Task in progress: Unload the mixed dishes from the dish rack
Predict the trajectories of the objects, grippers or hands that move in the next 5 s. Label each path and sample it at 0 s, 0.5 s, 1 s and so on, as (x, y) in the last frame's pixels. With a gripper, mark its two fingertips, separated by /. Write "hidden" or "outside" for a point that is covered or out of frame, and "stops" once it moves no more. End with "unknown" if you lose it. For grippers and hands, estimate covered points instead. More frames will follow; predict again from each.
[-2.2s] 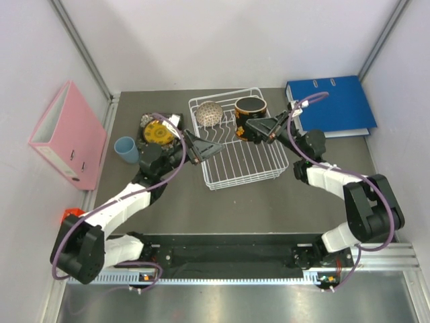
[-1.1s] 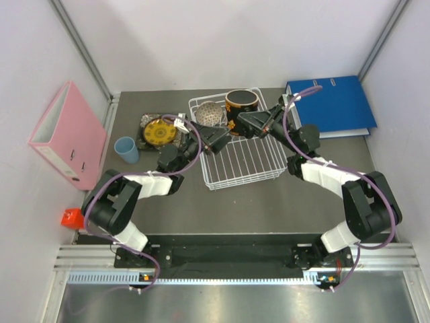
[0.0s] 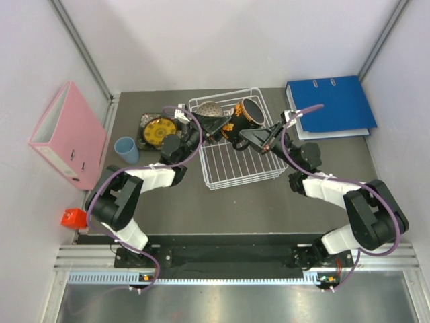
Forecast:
black floral mug with red interior: (243, 121) (242, 122) (238, 128) (227, 125) (208, 115) (165, 153) (157, 166) (161, 170) (158, 171) (155, 168) (155, 166)
robot's left gripper: (232, 121)/(231, 116) (235, 113)/(234, 111) (236, 116)/(235, 115) (227, 121)/(227, 120) (211, 99)/(212, 98) (168, 146)/(170, 146) (166, 157)/(168, 157) (171, 160)/(172, 159) (165, 158)/(167, 158) (151, 160)/(172, 152) (162, 124)/(186, 115)
robot's right gripper: (240, 131)/(240, 132) (241, 136)/(241, 136) (239, 143)/(238, 144) (242, 153)/(240, 150) (256, 137)/(275, 136) (264, 147)/(286, 147) (263, 150)/(284, 150) stops

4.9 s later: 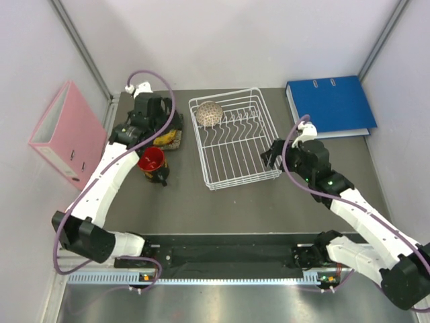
beige patterned bowl: (209, 114) (209, 114) hidden (209, 114) (210, 113) (212, 113) (213, 112) (215, 95) (224, 74) (237, 120) (244, 132)
robot's left gripper: (156, 129)/(179, 120) (189, 132)/(211, 128) (191, 106)/(213, 111) (193, 103)/(213, 107) (193, 105)/(209, 108) (196, 108)/(204, 110) (199, 112)/(201, 112) (199, 97)/(201, 98) (209, 72)/(211, 72) (226, 133)/(227, 133) (230, 141)/(232, 141)
robot's right gripper: (262, 154)/(284, 154) (254, 135)/(277, 136) (247, 141)/(270, 141) (247, 144)/(269, 144) (247, 144)/(269, 143) (247, 146)/(270, 146) (247, 146)/(269, 146) (247, 146)/(269, 146) (261, 127)/(281, 130) (266, 102)/(291, 109) (252, 120)/(276, 124)

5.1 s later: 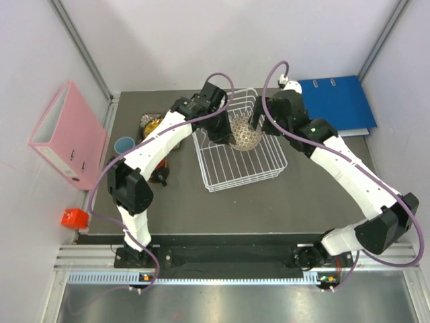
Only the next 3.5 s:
beige patterned bowl: (245, 133) (249, 131) (260, 129) (306, 153) (303, 160) (303, 163) stops
robot's left gripper: (232, 143)/(234, 142) (231, 138)/(232, 138) (219, 130)/(242, 126) (177, 130)/(198, 119) (179, 139)/(199, 127) (179, 140)/(200, 128) (179, 140)/(200, 129) (182, 142)/(203, 133)
robot's right gripper: (250, 121)/(274, 125) (256, 131)/(257, 131) (274, 129)/(275, 129) (316, 167)/(317, 168) (312, 171)/(313, 172) (309, 167)/(314, 173) (310, 153)/(320, 163) (289, 134)/(304, 141)

